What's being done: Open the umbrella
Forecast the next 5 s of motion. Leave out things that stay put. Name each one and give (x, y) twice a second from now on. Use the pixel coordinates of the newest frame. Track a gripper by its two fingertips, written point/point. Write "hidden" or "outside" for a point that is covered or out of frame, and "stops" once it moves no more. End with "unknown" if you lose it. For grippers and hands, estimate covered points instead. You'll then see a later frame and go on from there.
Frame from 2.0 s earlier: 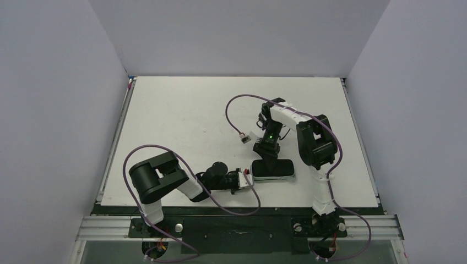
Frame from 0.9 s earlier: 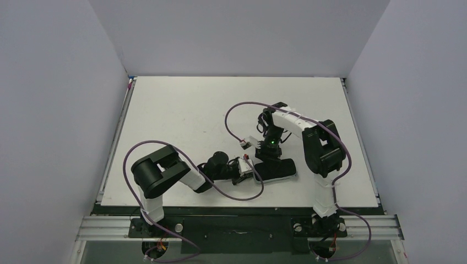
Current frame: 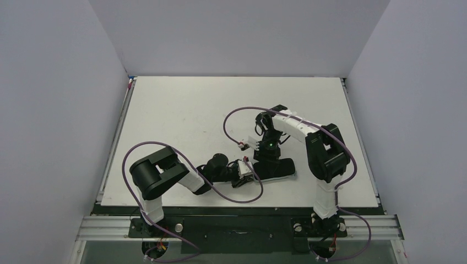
black zip case: (274, 170) (271, 168) (272, 166) (273, 166) (272, 166) (271, 166) (271, 166) (271, 166) (271, 167) (262, 160) (257, 157)
robot's left gripper: (252, 175)/(253, 178) (249, 174)/(251, 179) (252, 171)/(253, 175) (251, 171)/(253, 175) (250, 170)/(250, 170) (249, 169)/(250, 173) (249, 169)/(249, 170) (249, 170)/(249, 170) (251, 173)/(251, 173) (254, 181)/(254, 181) (236, 164)/(239, 170)
robot's right gripper: (271, 172)/(272, 167) (270, 170)/(269, 165) (271, 169)/(270, 163) (271, 169)/(270, 163) (269, 169)/(269, 163) (268, 169)/(268, 164) (268, 169)/(268, 164) (268, 169)/(268, 164) (267, 168)/(269, 164) (258, 160)/(262, 158) (253, 156)/(257, 154)

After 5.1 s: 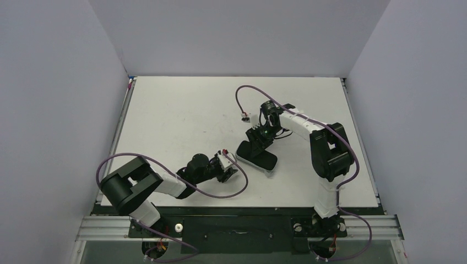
robot's left gripper: (233, 161)/(237, 168) (235, 159)/(237, 163) (238, 154)/(240, 157) (238, 153)/(239, 154) (242, 162)/(242, 162) (253, 169)/(253, 169) (234, 157)/(237, 161) (240, 151)/(244, 155) (243, 153)/(243, 153) (253, 164)/(253, 164) (237, 147)/(246, 162)

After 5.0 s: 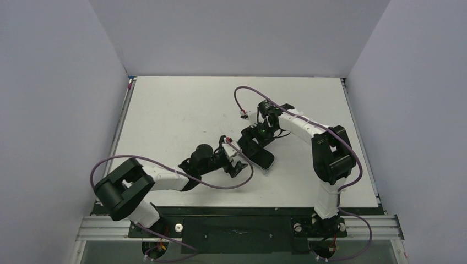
black zip case: (255, 153) (255, 153) (253, 154) (246, 160) (245, 160) (245, 160) (242, 160) (242, 158) (266, 148) (316, 137) (314, 139)
lavender folding umbrella: hidden hidden hidden (247, 161) (247, 161) (247, 161) (246, 161) (246, 160) (270, 148) (320, 130) (313, 103)
robot's left gripper: (238, 148)/(248, 164) (219, 144)/(230, 158) (210, 137)/(222, 151) (202, 133)/(214, 146) (205, 135)/(219, 147) (210, 135)/(223, 147) (202, 132)/(218, 143) (182, 129)/(200, 138) (174, 134)/(192, 142) (178, 128)/(196, 137) (177, 119)/(195, 127)
robot's right gripper: (249, 155)/(259, 149) (265, 140)/(267, 139) (260, 151)/(264, 148) (245, 159)/(253, 152) (254, 150)/(257, 148) (251, 158)/(254, 157) (240, 157)/(250, 154) (239, 160)/(249, 156) (266, 144)/(269, 142) (315, 123)/(318, 122) (313, 102)/(316, 100)

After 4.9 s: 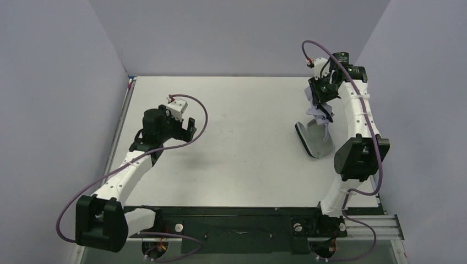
lavender folding umbrella: (319, 106) (272, 82) (244, 77) (244, 76) (248, 74) (242, 82) (235, 83) (233, 78) (241, 70) stops
robot's left gripper: (177, 120)/(195, 128) (193, 104)/(208, 112) (226, 109)/(236, 115) (235, 116)/(235, 116) (234, 133)/(234, 133) (220, 110)/(226, 121) (233, 113)/(234, 119) (240, 126)/(240, 128) (239, 143)/(240, 145) (238, 150)/(238, 152) (238, 149)/(239, 151)
robot's right gripper: (314, 103)/(318, 102) (272, 77)/(276, 78) (243, 73)/(246, 74) (244, 73)/(247, 74) (251, 65)/(254, 66) (244, 77)/(247, 76) (236, 77)/(237, 76) (234, 68)/(236, 67) (245, 49)/(246, 47) stops

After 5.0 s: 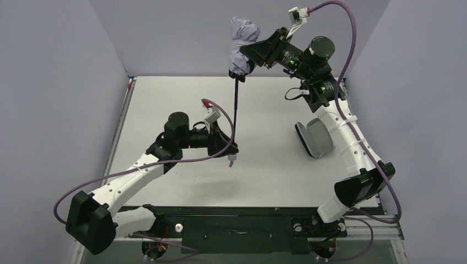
lavender folding umbrella: (241, 71) (248, 91) (242, 109) (240, 108) (238, 111) (236, 108) (242, 116) (242, 116) (238, 119) (237, 122) (228, 107)
robot's left gripper: (237, 147)/(239, 150) (216, 100)/(225, 113) (232, 98)/(244, 110) (239, 104)/(240, 104) (236, 106)/(237, 108) (235, 103)/(236, 104) (241, 113)/(243, 115) (241, 112)/(243, 114) (240, 113)/(242, 115) (242, 114)/(243, 116) (224, 95)/(226, 96)
robot's right gripper: (244, 46)/(246, 46) (250, 72)/(252, 71) (239, 90)/(242, 89) (238, 93)/(245, 90) (252, 86)/(261, 81) (253, 98)/(260, 95) (248, 104)/(251, 103) (249, 103)/(252, 103) (252, 104)/(252, 104) (266, 97)/(266, 97) (274, 95)/(286, 93)

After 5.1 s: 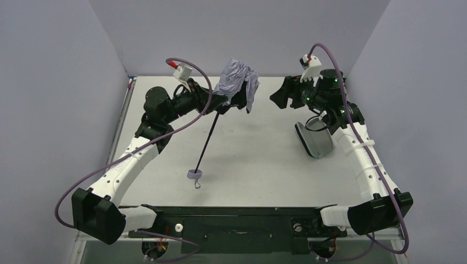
lavender folding umbrella: (227, 104) (226, 113) (218, 128) (219, 130) (222, 124) (232, 89) (223, 84) (220, 85) (216, 92) (207, 94) (198, 96)
robot's left gripper: (224, 95)/(226, 96) (223, 110)/(224, 114) (226, 136)/(225, 139) (229, 137)/(228, 140) (228, 123)/(227, 136) (189, 82)/(204, 95) (205, 72)/(212, 76) (212, 69)/(216, 71) (221, 74)/(222, 74) (214, 75)/(214, 75) (206, 71)/(206, 72)
robot's right gripper: (272, 96)/(284, 94) (276, 99)/(289, 95) (252, 133)/(262, 122) (241, 156)/(249, 144) (245, 148)/(247, 146) (248, 124)/(251, 121) (240, 122)/(244, 119) (236, 125)/(239, 121) (237, 129)/(244, 121) (279, 120)/(294, 115) (287, 118)/(302, 115)

